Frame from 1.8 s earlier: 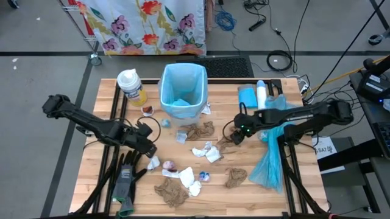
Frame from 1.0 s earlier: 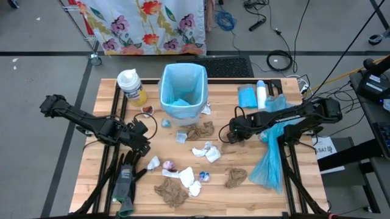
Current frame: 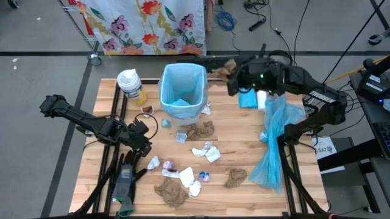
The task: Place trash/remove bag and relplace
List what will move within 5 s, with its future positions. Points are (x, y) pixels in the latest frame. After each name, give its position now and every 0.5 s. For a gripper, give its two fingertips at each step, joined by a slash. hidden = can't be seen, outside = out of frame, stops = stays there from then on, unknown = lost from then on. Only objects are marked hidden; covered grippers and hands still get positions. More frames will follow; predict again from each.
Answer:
crumpled brown paper towel: (224, 71) (201, 78) (183, 87) (186, 97) stops
robot's right gripper: (227, 76)/(227, 76) (193, 75)/(193, 75) (187, 81)/(191, 77) (207, 80)/(212, 76) (241, 109)/(247, 106) (251, 133)/(257, 132) (257, 134)/(264, 134) (261, 137)/(265, 132) (261, 138)/(265, 133) (261, 137)/(261, 136) (251, 127)/(251, 127)

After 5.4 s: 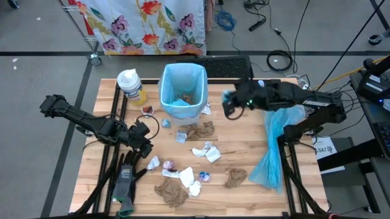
crumpled brown paper towel: (186, 99) (186, 99) (186, 99) (186, 100) (186, 100) (186, 100) (186, 100) (182, 101) stops
crumpled blue wad: (226, 96) (191, 81) (182, 94) hidden hidden hidden hidden hidden hidden hidden hidden
trash bin with blue liner: (183, 93) (183, 93) (183, 93) (183, 93) (183, 93) (183, 93) (183, 93) (178, 93) (175, 93) stops
robot's left gripper: (151, 143)/(153, 146) (151, 143)/(153, 146) (151, 143)/(153, 146) (151, 143)/(153, 146) (151, 143)/(153, 146) (150, 146)/(152, 149) (155, 143)/(158, 145) (164, 142)/(167, 143) (165, 145)/(168, 146) (163, 144)/(166, 145) (163, 138)/(166, 140)
robot's right gripper: (225, 95)/(225, 95) (190, 79)/(190, 78) (186, 79)/(191, 75) (229, 82)/(235, 78) (217, 106)/(222, 104) (213, 108)/(216, 104) (210, 110)/(213, 103) (206, 112)/(209, 104) (204, 112)/(207, 106) (218, 111)/(218, 111) (222, 107)/(222, 107)

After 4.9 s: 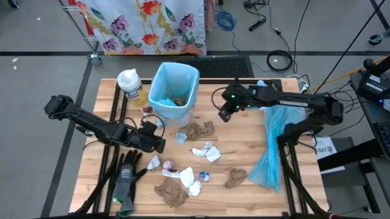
crumpled white wrapper: hidden hidden hidden (186, 78) (185, 94) (185, 97) stops
robot's right gripper: (222, 108)/(222, 108) (228, 96)/(228, 96) (209, 72)/(209, 72) (180, 75)/(180, 75) (175, 80)/(180, 75) (201, 81)/(201, 80) (211, 107)/(211, 107) (203, 128)/(205, 125) (194, 133)/(197, 127) (194, 130)/(194, 130) (196, 128)/(196, 128)

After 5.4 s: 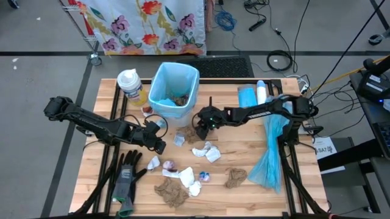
crumpled brown paper towel: (195, 134) (195, 134) (199, 133) (207, 116) (199, 95) (178, 89) (175, 94) (179, 100) stops
robot's left gripper: (162, 140)/(165, 143) (162, 140)/(165, 143) (162, 140)/(165, 143) (162, 140)/(165, 143) (162, 140)/(165, 143) (162, 140)/(165, 143) (161, 141)/(165, 143) (161, 140)/(164, 143) (161, 140)/(164, 143) (158, 137)/(161, 140) (157, 134)/(160, 135)
robot's right gripper: (194, 128)/(197, 124) (191, 132)/(194, 127) (197, 131)/(197, 131) (211, 113)/(211, 113) (203, 87)/(203, 87) (174, 77)/(174, 77) (172, 80)/(175, 75) (195, 81)/(195, 80) (201, 109)/(201, 109) (205, 138)/(205, 138) (216, 146)/(216, 146)

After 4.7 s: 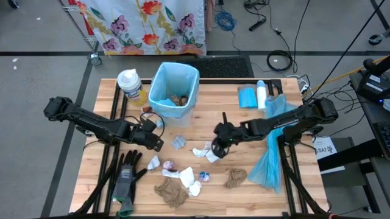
crumpled brown paper towel: (179, 100) (179, 100) (184, 96) (190, 92) (199, 89) stops
trash bin with blue liner: (174, 93) (174, 93) (179, 89) (184, 86) (198, 85) stops
robot's left gripper: (157, 136)/(160, 138) (158, 132)/(158, 132) (151, 122)/(151, 122) (167, 108)/(167, 108) (190, 120)/(190, 120) (177, 130)/(177, 130) (174, 128)/(176, 129) (169, 124)/(174, 125) (151, 118)/(157, 118) (144, 110)/(150, 108) (144, 110)/(150, 109)
robot's right gripper: (212, 143)/(212, 143) (219, 147)/(219, 147) (223, 149)/(223, 149) (223, 151)/(223, 151) (223, 151)/(223, 151) (223, 149)/(223, 149) stops

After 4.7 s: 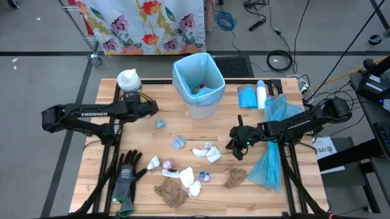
small red and white cup: (147, 111) hidden hidden hidden hidden hidden (173, 69) (191, 59) hidden hidden hidden
robot's left gripper: (143, 109)/(149, 107) (145, 110)/(151, 109) (153, 112)/(159, 111) (161, 116)/(161, 116) (167, 116)/(167, 116) (161, 105)/(161, 105) (176, 76)/(176, 76) (198, 70)/(200, 71) (188, 75)/(192, 78) (164, 95)/(168, 98) (162, 123)/(166, 126)

